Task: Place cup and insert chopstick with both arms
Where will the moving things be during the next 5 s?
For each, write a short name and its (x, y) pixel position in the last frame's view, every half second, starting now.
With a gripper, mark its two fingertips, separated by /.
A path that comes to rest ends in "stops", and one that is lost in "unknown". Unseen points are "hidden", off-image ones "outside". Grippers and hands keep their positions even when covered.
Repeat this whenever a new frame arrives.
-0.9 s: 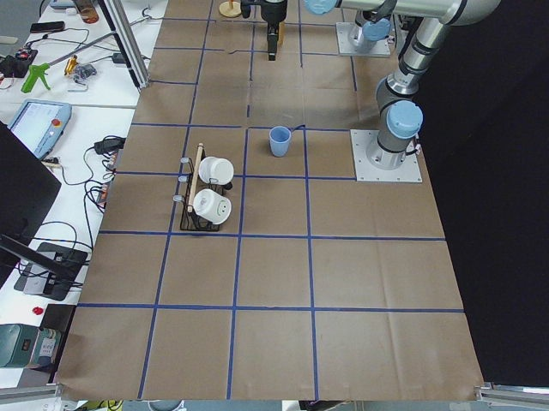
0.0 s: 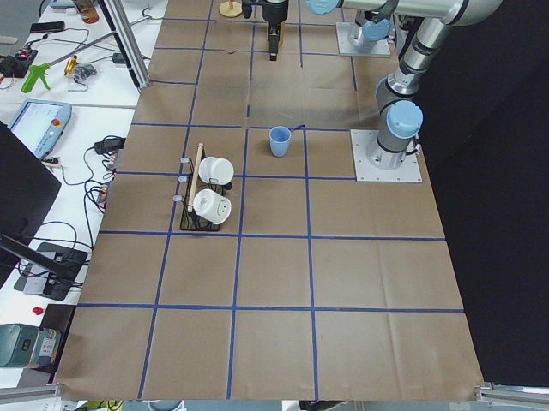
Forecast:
light blue cup: (280, 141) (280, 141) (280, 141) (280, 141) (280, 141) (278, 139) (275, 135) (269, 120) (261, 92) (260, 78) (258, 73)
right gripper: (274, 61)/(274, 56) (274, 68)/(274, 63) (274, 75)/(274, 70) (277, 98)/(277, 92) (280, 122)/(280, 116) (281, 132)/(281, 127) (277, 126)/(277, 123) (271, 109)/(271, 107) (263, 81)/(263, 78) (261, 68)/(261, 65) (260, 63)/(260, 59)

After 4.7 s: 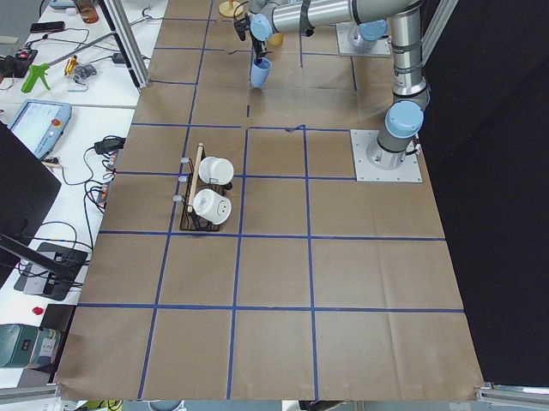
pink chopstick: hidden hidden hidden hidden (235, 22) (239, 32) (242, 42) (246, 52) (247, 59) stops
right gripper: (260, 63)/(260, 60) (260, 63)/(260, 59) (261, 61)/(261, 56) (264, 53)/(264, 49) (266, 47)/(267, 42) (265, 49)/(266, 44) (265, 51)/(265, 45) stops
left gripper: outside outside outside outside outside outside outside (228, 35)/(230, 33) (230, 41)/(231, 36) (229, 31)/(230, 26) (229, 16)/(230, 11)

